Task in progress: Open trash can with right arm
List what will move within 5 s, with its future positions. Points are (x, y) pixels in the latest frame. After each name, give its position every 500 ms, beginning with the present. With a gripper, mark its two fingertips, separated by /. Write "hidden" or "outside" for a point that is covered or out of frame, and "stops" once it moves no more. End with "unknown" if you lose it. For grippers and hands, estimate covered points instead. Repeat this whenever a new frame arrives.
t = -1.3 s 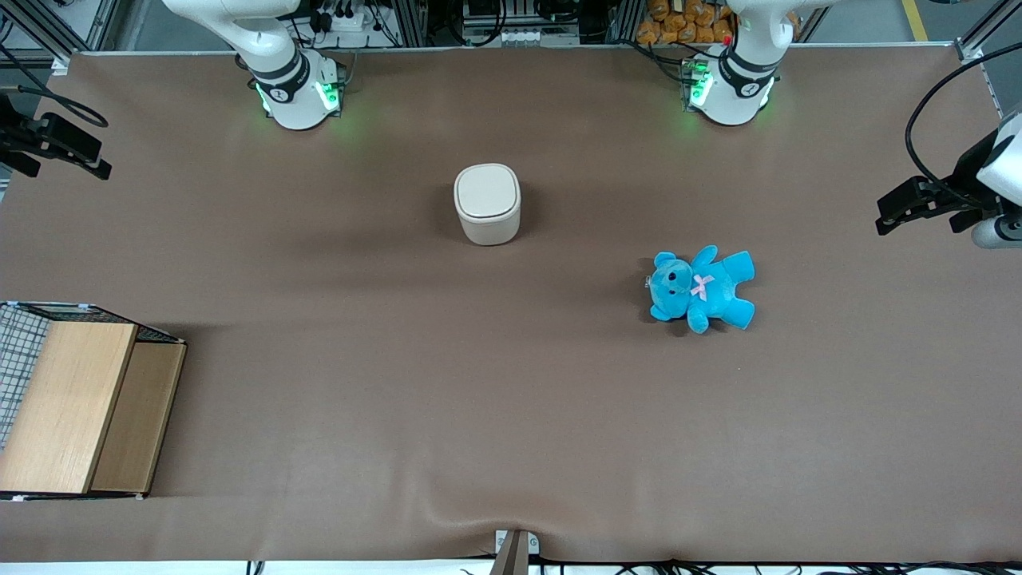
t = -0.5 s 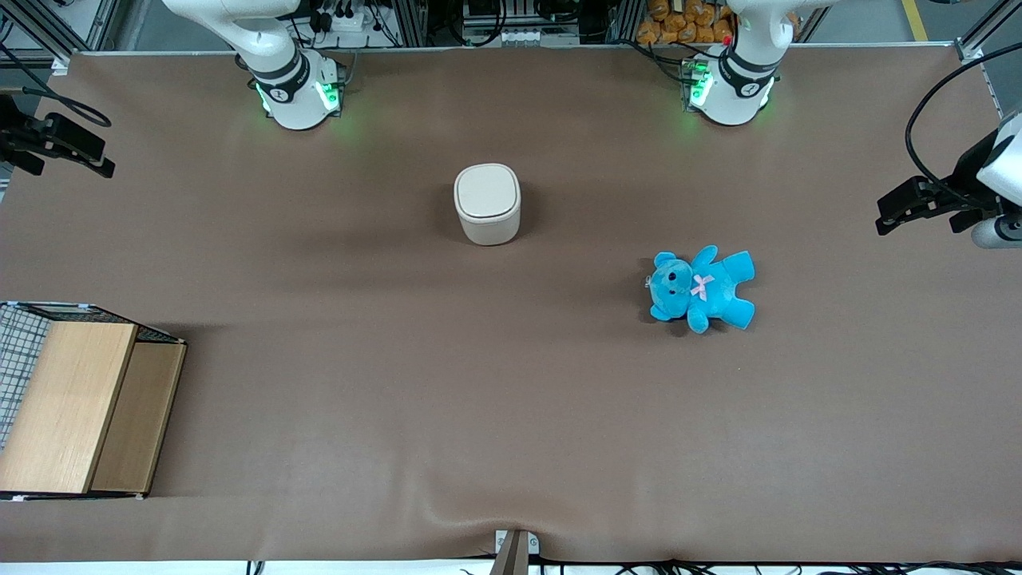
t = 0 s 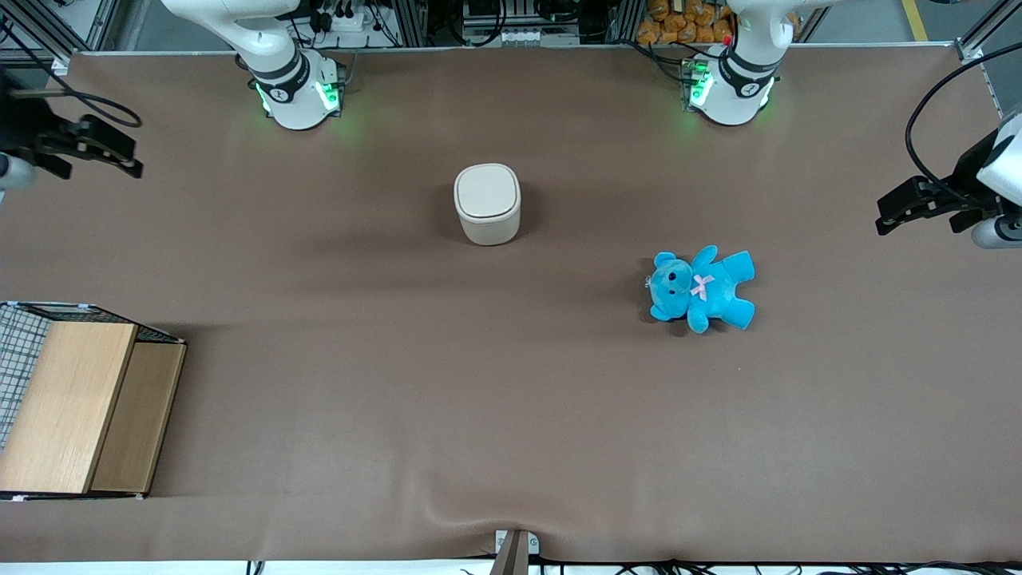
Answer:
gripper: (67, 168)/(136, 169) (167, 179)/(233, 183) (271, 190)/(313, 188) (375, 186)/(379, 186) (439, 180)/(440, 180) (445, 182)/(446, 182) (451, 185)/(451, 185) (455, 190)/(455, 190) (455, 192)/(455, 192) (469, 176)/(470, 176) (455, 164)/(490, 166)

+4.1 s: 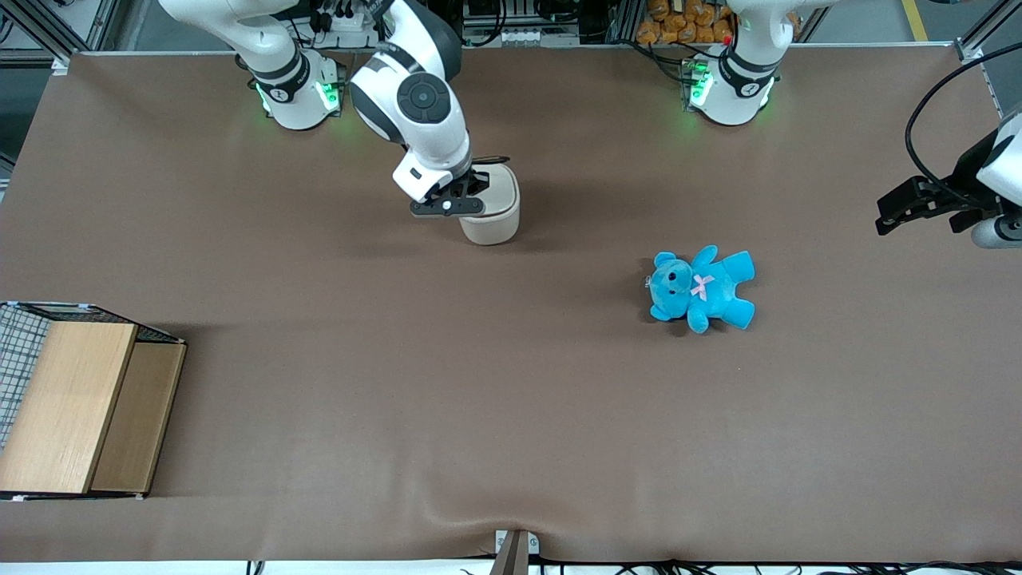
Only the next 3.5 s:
gripper: (453, 190)/(454, 190) (470, 172)/(478, 173) (437, 163)/(483, 167) (365, 181)/(421, 192) (287, 197)/(347, 206) (166, 196)/(233, 199) (70, 174)/(142, 177) (34, 164)/(105, 168)

